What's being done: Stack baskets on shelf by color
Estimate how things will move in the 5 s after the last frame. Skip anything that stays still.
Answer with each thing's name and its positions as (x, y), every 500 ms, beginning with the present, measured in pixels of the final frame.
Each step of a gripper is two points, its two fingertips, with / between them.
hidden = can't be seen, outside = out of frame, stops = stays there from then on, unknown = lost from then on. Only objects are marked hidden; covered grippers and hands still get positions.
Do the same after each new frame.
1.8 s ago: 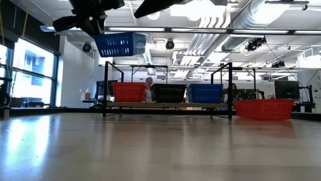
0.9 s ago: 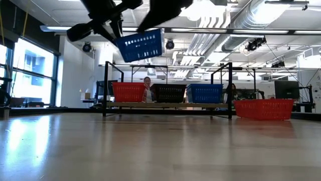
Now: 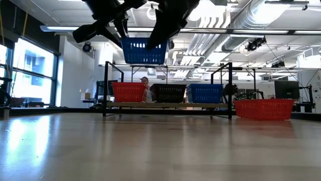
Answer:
blue plastic basket: (144, 51) (156, 64) (170, 62) (179, 53) (186, 57) (194, 65) (201, 72) (202, 76) (202, 80) (203, 83) (204, 88)
robot's left gripper: (129, 50)/(131, 49) (126, 53)/(133, 48) (126, 49)/(131, 46) (125, 45)/(129, 42) (124, 49)/(128, 46) (121, 52)/(126, 49) (121, 52)/(126, 49) (121, 52)/(126, 49) (121, 52)/(126, 49) (121, 52)/(126, 49) (124, 50)/(128, 48)
robot's right gripper: (149, 51)/(149, 51) (159, 57)/(159, 57) (170, 50)/(170, 50) (183, 45)/(183, 45) (191, 35)/(191, 35) (202, 56)/(202, 56) (208, 70)/(208, 70) (209, 75)/(209, 75) (208, 77)/(208, 77) (209, 77)/(208, 76) (211, 69)/(211, 69)

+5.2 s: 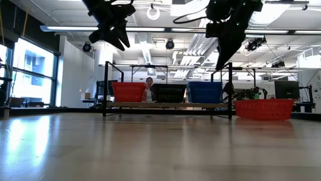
black plastic basket: hidden hidden hidden hidden hidden hidden hidden hidden hidden (286, 80) (211, 45)
robot's left gripper: (124, 50)/(129, 47) (127, 47)/(130, 44) (128, 45)/(129, 41) (128, 43)/(129, 40) (128, 44)/(130, 40) (127, 43)/(130, 40) (128, 42)/(130, 38) (128, 42)/(130, 38) (128, 42)/(130, 38) (122, 48)/(124, 45) (108, 57)/(110, 55)
robot's right gripper: (218, 69)/(217, 69) (229, 59)/(229, 62) (273, 40)/(270, 47) outside outside outside outside outside outside outside (220, 31)/(220, 31)

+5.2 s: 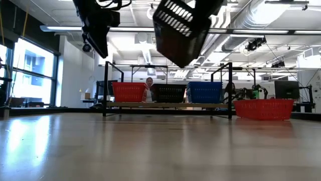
black plastic basket: (182, 31) (177, 41) (172, 50) (169, 63) (168, 72) (169, 78) (171, 84) (171, 84) (170, 88) (169, 92) (169, 92)
robot's right gripper: (192, 29)/(192, 29) (178, 44)/(178, 44) (180, 57)/(180, 57) (180, 67)/(180, 67) (181, 78)/(181, 78) (185, 82)/(185, 82) (184, 86)/(184, 86) (184, 87)/(184, 87) (184, 87)/(183, 86) (179, 76)/(180, 76) (181, 60)/(183, 60)

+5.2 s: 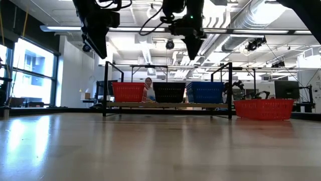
red plastic basket: (264, 109) (264, 109) (264, 109) (264, 109) (264, 109) (264, 109) (263, 103) (260, 88) (249, 57) (228, 38) (198, 35)
robot's left gripper: (104, 59)/(105, 57) (107, 58)/(108, 57) (108, 57)/(110, 56) (108, 57)/(110, 56) (108, 57)/(110, 56) (108, 57)/(110, 56) (112, 56)/(114, 54) (112, 56)/(114, 54) (119, 52)/(120, 51) (130, 41)/(130, 39) (135, 29)/(134, 26)
robot's right gripper: (191, 60)/(193, 60) (208, 48)/(210, 47) (234, 57)/(238, 56) (249, 74)/(254, 74) (264, 92)/(269, 92) (271, 103)/(277, 103) (277, 107)/(278, 107) (273, 85)/(273, 85) (263, 54)/(263, 54) (240, 32)/(240, 32) (209, 34)/(209, 34)

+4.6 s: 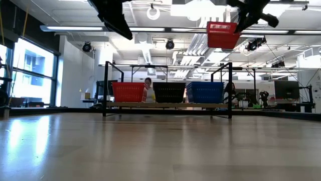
red plastic basket: (223, 35) (192, 35) (172, 39) (159, 52) (148, 52) (142, 50) (137, 44) (134, 47) (133, 57) (132, 59) (130, 65)
robot's left gripper: (131, 39)/(131, 37) (135, 27)/(133, 24) (133, 22)/(132, 20) (135, 36)/(133, 36) (137, 45)/(135, 46) (132, 50)/(130, 52) (129, 51)/(126, 53) (128, 52)/(128, 52) (126, 56)/(126, 56) (128, 54)/(128, 54) (125, 62)/(125, 62)
robot's right gripper: (235, 33)/(235, 33) (204, 34)/(204, 34) (185, 39)/(185, 39) (174, 54)/(174, 54) (165, 52)/(165, 52) (161, 45)/(161, 45) (156, 37)/(156, 37) (154, 36)/(154, 36) (152, 27)/(159, 36) (165, 7)/(171, 17) (169, 10)/(175, 19)

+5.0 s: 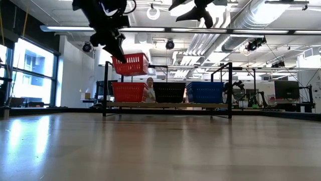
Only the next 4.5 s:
red plastic basket: (130, 65) (131, 73) (132, 81) (131, 90) stops
robot's left gripper: (125, 62)/(125, 62) (126, 73)/(126, 73) (127, 78)/(127, 78) (128, 76)/(127, 77) (126, 46)/(125, 42) (105, 35)/(103, 30) (87, 40)/(86, 34) (78, 43)/(80, 39) (85, 47)/(86, 42) (87, 57)/(87, 52)
robot's right gripper: (169, 10)/(175, 19) (171, 12)/(177, 21) (171, 12)/(177, 21) (171, 12)/(177, 21) (174, 10)/(179, 18) outside/(189, 4) outside outside outside/(249, 0) (249, 23)/(248, 31)

